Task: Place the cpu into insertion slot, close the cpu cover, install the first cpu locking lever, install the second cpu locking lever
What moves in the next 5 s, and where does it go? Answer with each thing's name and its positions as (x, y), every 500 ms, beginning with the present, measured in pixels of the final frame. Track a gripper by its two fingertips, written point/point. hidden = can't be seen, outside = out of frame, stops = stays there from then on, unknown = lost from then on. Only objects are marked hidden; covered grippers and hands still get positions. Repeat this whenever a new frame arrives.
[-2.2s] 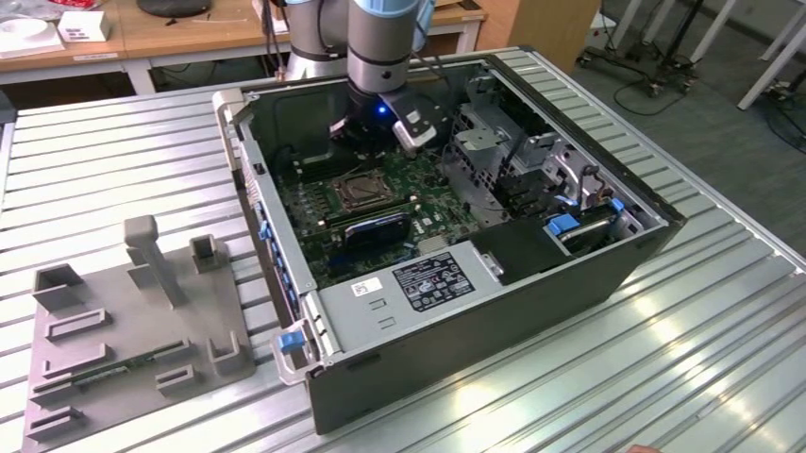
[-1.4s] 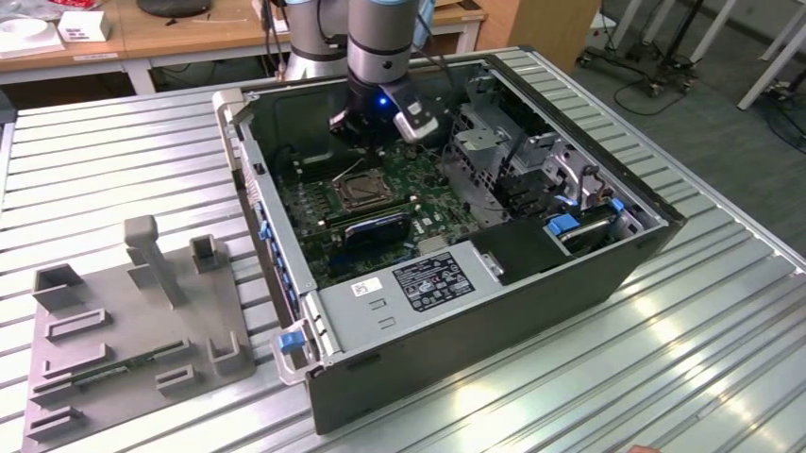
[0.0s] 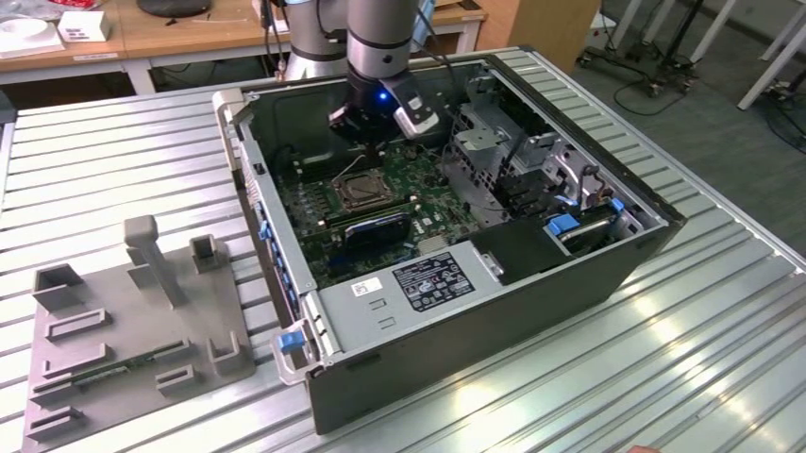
gripper: (370, 158)/(370, 159) (366, 160)/(366, 160) (360, 161)/(360, 161) (357, 162)/(357, 162) (356, 161)/(355, 161) (355, 159)/(355, 159) (354, 158)/(354, 158) (354, 160)/(353, 160) (354, 162)/(354, 162) stops

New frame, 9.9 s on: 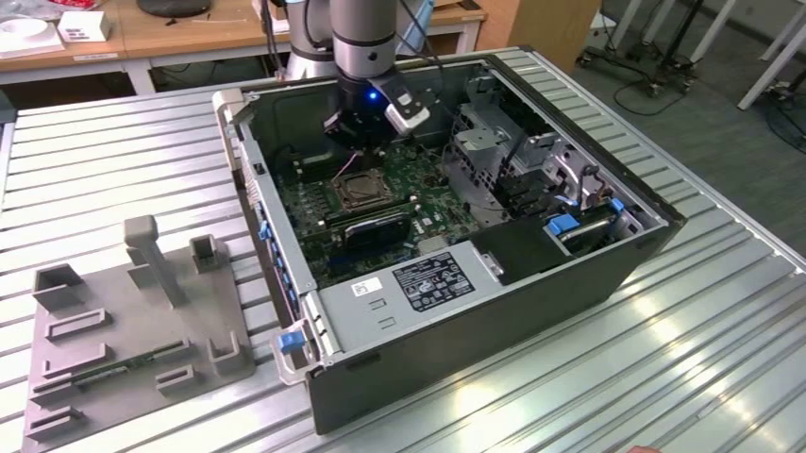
gripper: (369, 165)/(369, 165) (370, 160)/(370, 160) (370, 154)/(370, 154) (370, 151)/(370, 151) (366, 152)/(365, 153) (360, 154)/(360, 154) (359, 154)/(358, 154) (358, 155)/(358, 155) (356, 157)/(355, 157) stops

